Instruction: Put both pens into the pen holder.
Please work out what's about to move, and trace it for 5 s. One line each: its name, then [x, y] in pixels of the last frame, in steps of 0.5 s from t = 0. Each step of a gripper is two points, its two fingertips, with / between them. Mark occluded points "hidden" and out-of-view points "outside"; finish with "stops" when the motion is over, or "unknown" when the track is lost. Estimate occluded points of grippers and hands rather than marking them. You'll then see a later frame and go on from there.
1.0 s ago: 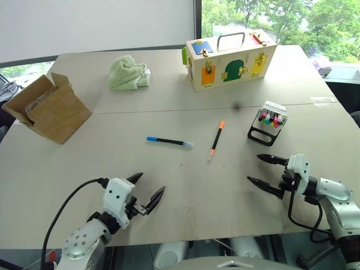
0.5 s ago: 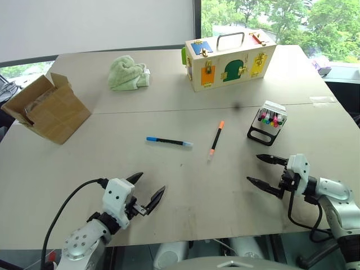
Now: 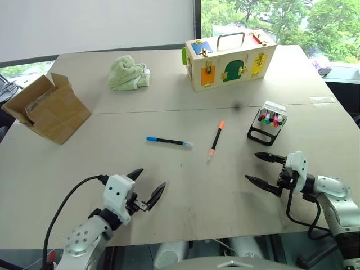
black pen with blue cap: [170, 141] [170, 141] [165, 142] [168, 143] [184, 141] [198, 136] [239, 103] [256, 106] [260, 112] [264, 112] [269, 113]
black pen with orange cap: [217, 141] [217, 141] [212, 140] [209, 139] [210, 139] [209, 139] [209, 140] [209, 140] [209, 140] [212, 140] [215, 140]
left gripper: [143, 168]/[166, 182] [148, 138]/[161, 163] [158, 136]/[160, 153] [164, 142]/[164, 147] [179, 145]/[180, 148] [193, 142]/[195, 146] [191, 126]/[196, 140] [191, 121]/[200, 140] [189, 120]/[201, 140] [190, 127]/[203, 143] [196, 138]/[211, 146]
right gripper: [254, 154]/[245, 175] [241, 150]/[234, 174] [246, 144]/[234, 167] [244, 144]/[230, 164] [227, 136]/[216, 153] [206, 123]/[200, 128] [237, 91]/[231, 95] [254, 96]/[248, 103] [261, 98]/[249, 113] [259, 103]/[239, 127] [244, 138]/[231, 160]

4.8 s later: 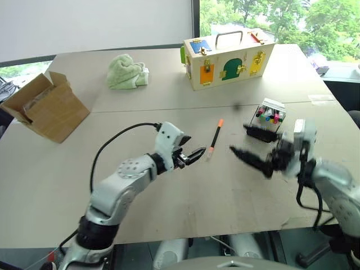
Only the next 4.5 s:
black pen with orange cap: [215, 140] [214, 140] [206, 136] [200, 130] [217, 126] [233, 121] [248, 113] [256, 115] [256, 115] [259, 112]
left gripper: [191, 137]/[206, 148] [204, 141]/[218, 143] [204, 137]/[207, 139] [198, 134]/[201, 136] [204, 133]/[210, 138] [209, 133]/[218, 140] [208, 125]/[222, 138] [208, 121]/[222, 136] [205, 121]/[220, 134] [204, 123]/[218, 136]
right gripper: [243, 125]/[229, 147] [245, 158]/[232, 179] [250, 154]/[235, 175] [238, 140]/[223, 153] [235, 127]/[224, 135] [231, 113]/[225, 117] [243, 102]/[237, 106] [253, 101]/[247, 106] [257, 98]/[246, 107] [258, 93]/[236, 115]

